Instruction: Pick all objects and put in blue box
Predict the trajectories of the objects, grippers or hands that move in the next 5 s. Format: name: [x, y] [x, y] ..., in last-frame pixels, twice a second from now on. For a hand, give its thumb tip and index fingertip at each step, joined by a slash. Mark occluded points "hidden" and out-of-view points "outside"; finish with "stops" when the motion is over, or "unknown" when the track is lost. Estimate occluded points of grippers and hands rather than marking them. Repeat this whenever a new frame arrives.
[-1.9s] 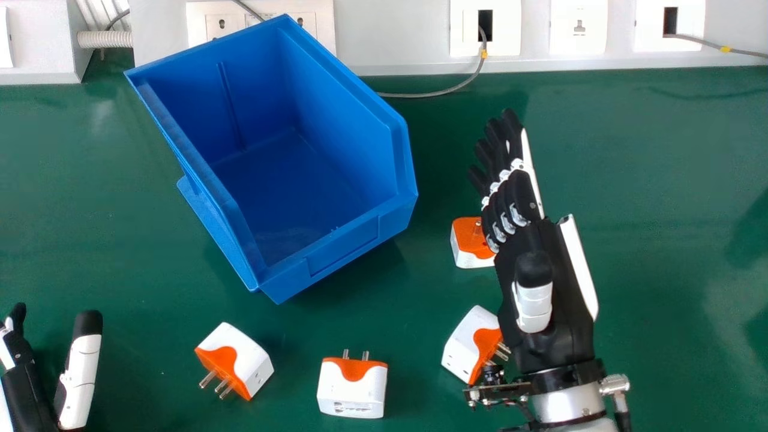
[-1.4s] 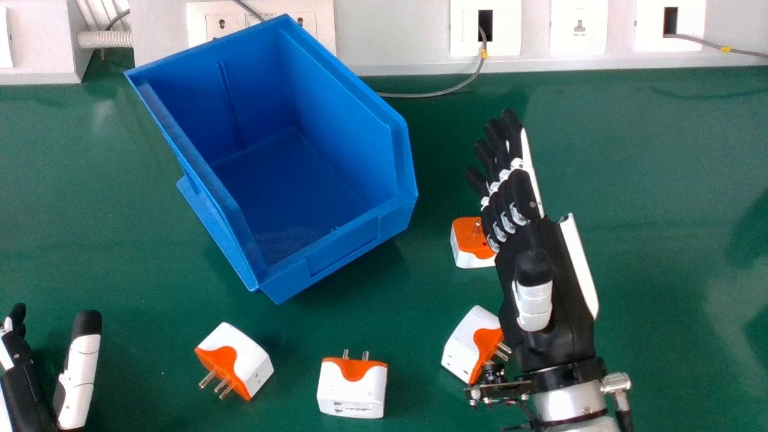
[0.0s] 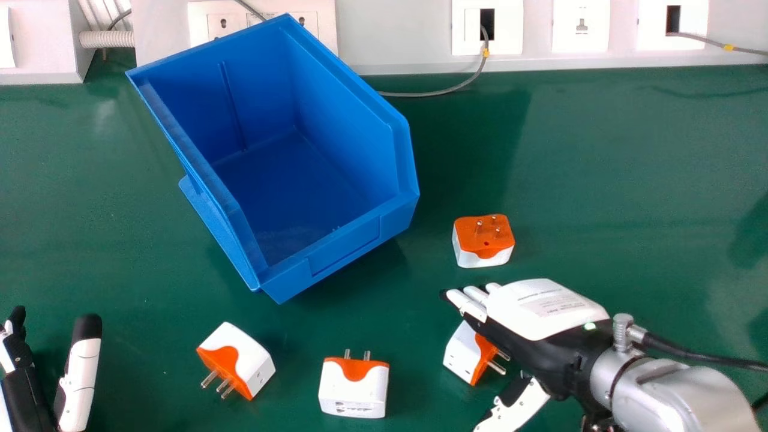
white and orange plug adapter: [475, 346] [467, 338] [458, 330] [450, 322] [438, 269] [426, 217] [377, 185] [303, 169] [261, 153] [267, 139] [270, 125]
left robot hand: [89, 319]/[19, 310] [87, 320]/[18, 311] [85, 322]/[16, 312] [83, 323]/[14, 313] [84, 320]/[17, 311] [86, 318]/[19, 309] [84, 312]/[18, 305] [81, 305]/[14, 300] [79, 299]/[12, 295] stops
right robot hand: [464, 431]/[444, 294] [450, 411]/[432, 295] [435, 390]/[420, 296] [420, 368]/[408, 296] [403, 321]/[395, 239] [386, 273]/[382, 182] [337, 246]/[328, 151] [268, 232]/[248, 138] [228, 216]/[202, 125] [234, 198]/[208, 114] [237, 180]/[212, 99]

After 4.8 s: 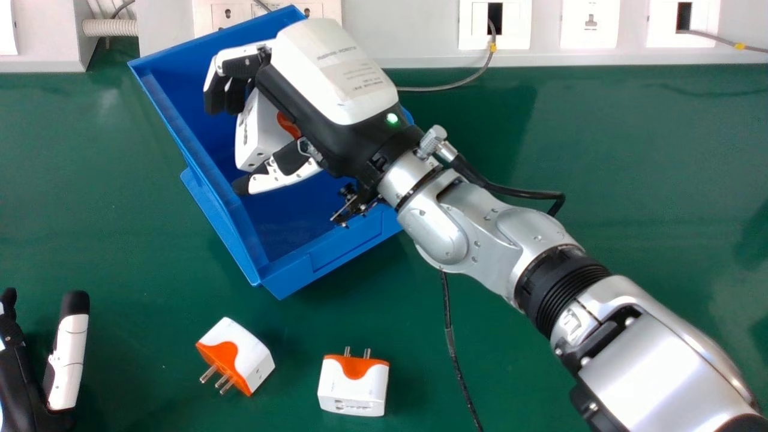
white and orange plug adapter: [270, 131] [269, 115] [268, 100] [298, 119] [294, 162] [298, 156] stops
right robot hand: [238, 187]/[212, 107] [236, 170]/[212, 88] [235, 152]/[212, 68] [272, 158]/[244, 88] [244, 164]/[209, 0] [298, 221]/[307, 15] [353, 264]/[400, 33] [410, 254]/[470, 65] [428, 280]/[464, 119] [438, 287]/[465, 140] [442, 288]/[464, 147]

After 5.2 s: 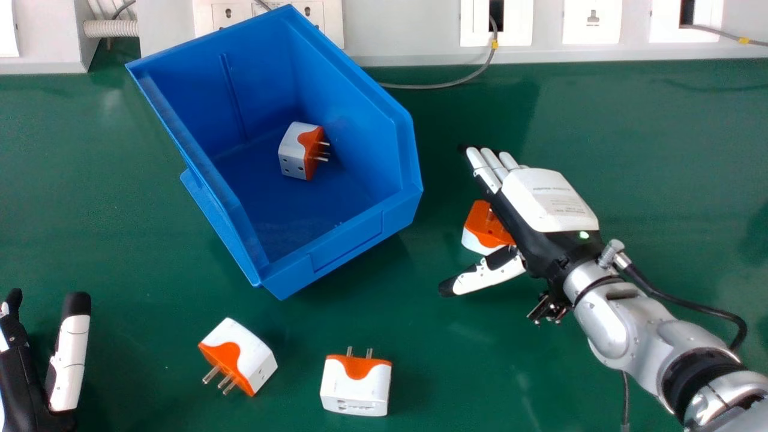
white and orange plug adapter: [491, 229] [491, 229] [494, 236] [505, 257] [503, 246] [500, 194] [497, 142] [478, 98] [394, 88] [301, 113] [250, 169]
right robot hand: [443, 289]/[462, 149] [446, 289]/[458, 145] [468, 283]/[464, 219] [470, 273]/[472, 225] [467, 263]/[472, 212] [464, 215]/[472, 157] [460, 168]/[472, 103] [441, 129]/[453, 58] [360, 125]/[356, 52] [294, 143]/[275, 72] [268, 168]/[242, 102]

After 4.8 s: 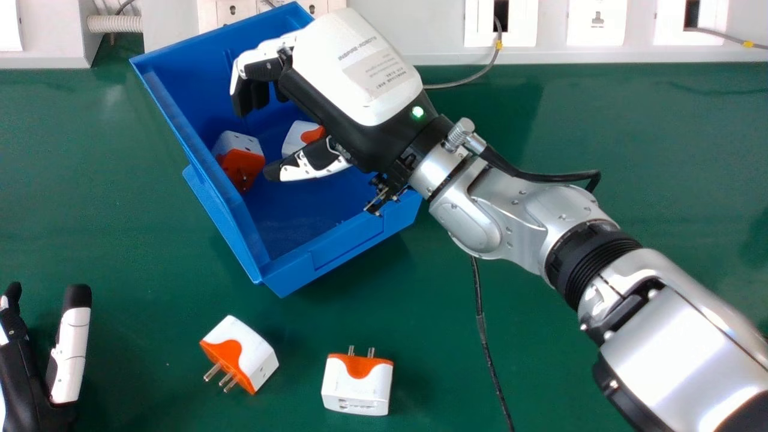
white and orange plug adapter: [238, 161] [269, 182] [269, 182] [269, 182] [269, 182] [269, 182] [269, 182] [269, 182] [269, 182] hidden hidden
white and orange plug adapter: [353, 386] [353, 386] [353, 386] [353, 386] [353, 386] [353, 386] [358, 386] [367, 384] [376, 383] [335, 302] [295, 222]
left robot hand: [78, 289]/[14, 287] [74, 290]/[11, 288] [73, 297]/[10, 293] [72, 306]/[10, 300] [71, 310]/[11, 303] [70, 311]/[10, 304] [71, 311]/[9, 305] [73, 310]/[8, 304] [74, 308]/[7, 304] [75, 306]/[9, 301] [75, 303]/[11, 298]
right robot hand: [268, 173]/[241, 109] [269, 160]/[242, 92] [350, 179]/[364, 107] [395, 326]/[407, 254] [380, 420]/[364, 332] [376, 429]/[334, 316] [368, 430]/[326, 322] [357, 428]/[333, 341] [347, 425]/[340, 361] [303, 345]/[294, 278] [259, 266]/[248, 196]

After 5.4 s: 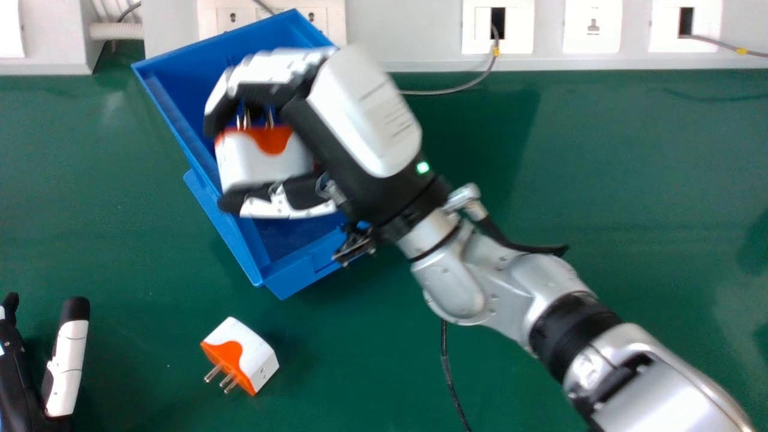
white and orange plug adapter: hidden hidden [269, 182] [264, 180] [246, 173] stops
white and orange plug adapter: [263, 157] [276, 156] [288, 152] [303, 155] [318, 179] [320, 192] [321, 205] [322, 212] stops
right robot hand: [223, 203]/[211, 130] [243, 197]/[229, 130] [259, 190]/[245, 126] [271, 185]/[244, 91] [272, 206]/[224, 24] [297, 293]/[238, 143] [323, 380]/[253, 262] [336, 431]/[260, 336] [325, 431]/[250, 324] [309, 431]/[224, 321] [289, 431]/[199, 326]

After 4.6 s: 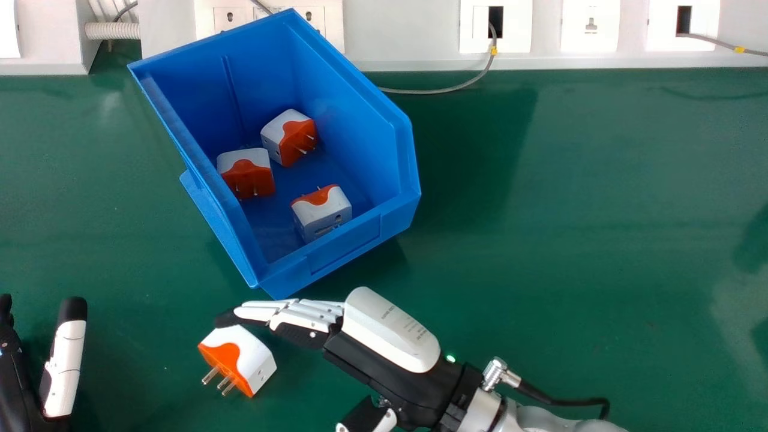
white and orange plug adapter: [235, 359] [235, 359] [235, 359] [235, 359] [235, 359] [235, 359] [235, 359] [235, 359] [239, 358] [244, 363] [248, 371]
right robot hand: [306, 431]/[218, 322] [284, 431]/[194, 328] [268, 431]/[164, 321] [247, 431]/[138, 327] [237, 431]/[128, 333] [244, 431]/[141, 331] [251, 431]/[155, 330] [257, 431]/[173, 323] [266, 431]/[182, 320] [268, 431]/[191, 328] [265, 430]/[204, 342]

